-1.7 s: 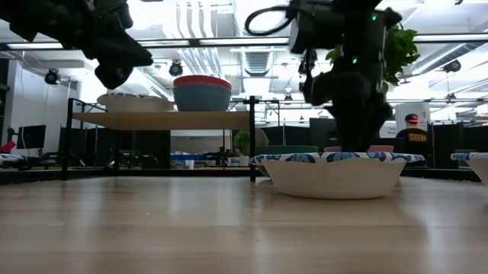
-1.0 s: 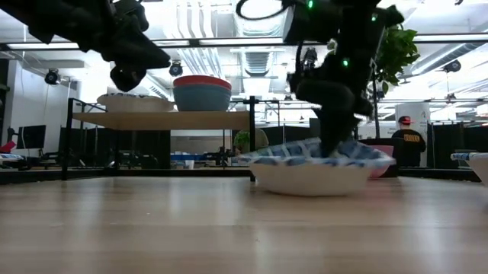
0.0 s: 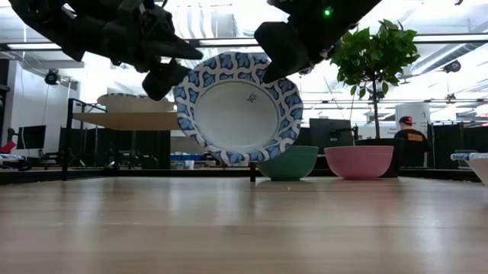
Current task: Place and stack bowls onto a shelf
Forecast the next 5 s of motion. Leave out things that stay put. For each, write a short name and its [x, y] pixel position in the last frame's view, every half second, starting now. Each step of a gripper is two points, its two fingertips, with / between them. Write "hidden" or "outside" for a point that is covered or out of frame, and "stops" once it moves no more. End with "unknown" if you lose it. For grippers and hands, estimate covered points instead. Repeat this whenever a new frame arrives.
blue-patterned paper bowl: [238, 109] [211, 77] [184, 45] [156, 14] [132, 39] [131, 70] [134, 77] [132, 94] stops
robot's left gripper: [203, 74]/[201, 56] [209, 63]/[209, 60] [208, 35]/[208, 35] outside [109, 3]/[109, 3] [128, 48]/[128, 48] [130, 58]/[132, 58] [121, 53]/[124, 54] [117, 60]/[116, 56] [106, 76]/[101, 77] [108, 86]/[102, 88]
robot's right gripper: [267, 82]/[267, 82] [260, 74]/[260, 74] [262, 33]/[272, 35] [284, 0]/[294, 9] [285, 11]/[295, 19] [285, 14]/[295, 22] [285, 15]/[295, 23] [285, 19]/[296, 26] [285, 20]/[296, 26] [285, 28]/[296, 34] [285, 29]/[296, 34]

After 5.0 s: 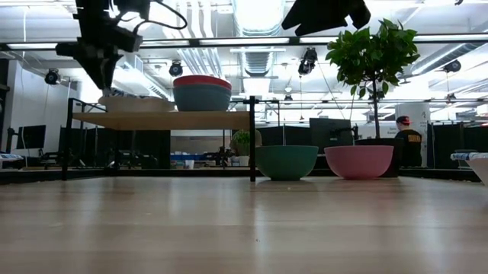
blue-patterned paper bowl: [132, 95] [132, 95] [132, 95] [132, 93] [132, 90] [132, 87] [142, 75] [130, 90] [132, 100] stops
robot's left gripper: [108, 86]/[102, 88] [116, 74]/[111, 76] [114, 86]/[109, 88] [114, 89]/[109, 92] [114, 93]/[112, 94] [118, 85]/[118, 85] [134, 60]/[134, 60] [129, 79]/[128, 80] [137, 70]/[136, 70] [145, 52]/[144, 45] [150, 40]/[148, 32]
robot's right gripper: [285, 29]/[296, 34] [285, 29]/[296, 34] [285, 29]/[296, 35] [285, 29]/[296, 35] [285, 30]/[296, 35] [285, 30]/[296, 35] [285, 30]/[296, 35] [285, 30]/[296, 35] [286, 30]/[296, 35] [283, 56]/[293, 61] [294, 103]/[295, 102]

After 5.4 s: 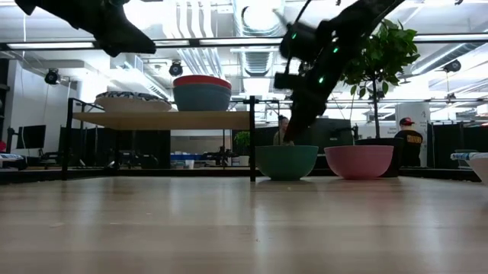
green bowl: [287, 162] [287, 162] [291, 143] [300, 72] [260, 64] [220, 57] [210, 69] [205, 74] [204, 75] [205, 78] [205, 81]
robot's left gripper: [154, 50]/[153, 46] [146, 60]/[145, 56] [144, 53]/[142, 50] [143, 36]/[139, 30] outside outside stops
robot's right gripper: [283, 140]/[284, 138] [278, 161]/[279, 159] [277, 134]/[277, 134] [286, 63]/[286, 63] [236, 14]/[236, 14] [210, 44]/[210, 44] [200, 59]/[200, 59] [197, 57]/[199, 57] [187, 43]/[190, 44] [171, 53]/[171, 53] [173, 60]/[173, 60]

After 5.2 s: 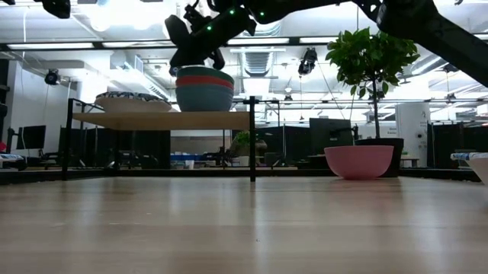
blue-patterned paper bowl: [477, 165] [477, 165] [477, 165] [477, 165] [477, 165] [477, 166] [477, 172] [413, 122] [243, 31] [173, 8] [152, 22]
robot's left gripper: outside outside outside [129, 5]/outside [140, 9]/[136, 3] [133, 7]/[129, 1] [133, 7]/[129, 1] [133, 7]/[129, 1] outside outside outside
robot's right gripper: [173, 61]/[173, 61] [176, 51]/[176, 51] [203, 21]/[203, 21] [247, 35]/[247, 35] [342, 81]/[346, 83] [467, 119]/outside [473, 176]/outside [421, 133]/[422, 133] outside outside [145, 18]/[145, 18]

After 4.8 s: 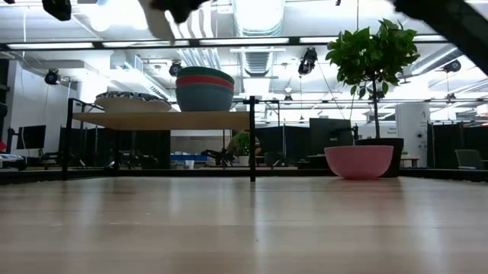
blue-patterned paper bowl: [158, 11] [141, 43] [136, 74] [132, 87] [132, 87] [132, 87] [132, 87] [131, 89] [132, 96] stops
robot's left gripper: outside outside outside outside [123, 20]/[123, 18] [140, 51]/[140, 51] [140, 74]/[140, 74] [143, 74]/[143, 74] [142, 79]/[142, 79] [149, 71]/[149, 71] [150, 38]/[150, 38]
robot's right gripper: outside [141, 49]/[141, 49] [142, 60]/[144, 56] [142, 61]/[146, 55] [158, 16]/[158, 16] outside outside outside [245, 3]/[245, 3] [248, 16]/[248, 16] [270, 26]/[270, 26]

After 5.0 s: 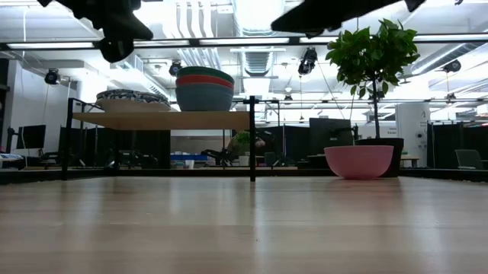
pink bowl: [359, 161] [359, 161] [359, 161] [356, 161] [353, 150] [294, 59] [245, 43] [214, 49] [206, 70] [206, 75] [206, 75]
robot's left gripper: [150, 38]/[150, 38] [149, 51]/[149, 51] [151, 56]/[151, 56] [150, 54]/[150, 54] [149, 49]/[149, 49] [146, 20]/[146, 20] [137, 10]/[137, 10] [136, 10]/[136, 10] [136, 8]/[136, 8] [128, 28]/[128, 28] [117, 62]/[117, 62]
robot's right gripper: [270, 26]/[270, 26] [292, 75]/[292, 75] [329, 122]/[331, 122] [318, 147]/[327, 146] [329, 155]/[329, 154] [279, 56]/[279, 56] [231, 32]/[231, 32] [199, 37]/[199, 37] [198, 53]/[202, 52] [204, 26]/[207, 29] [236, 5]/[236, 10]

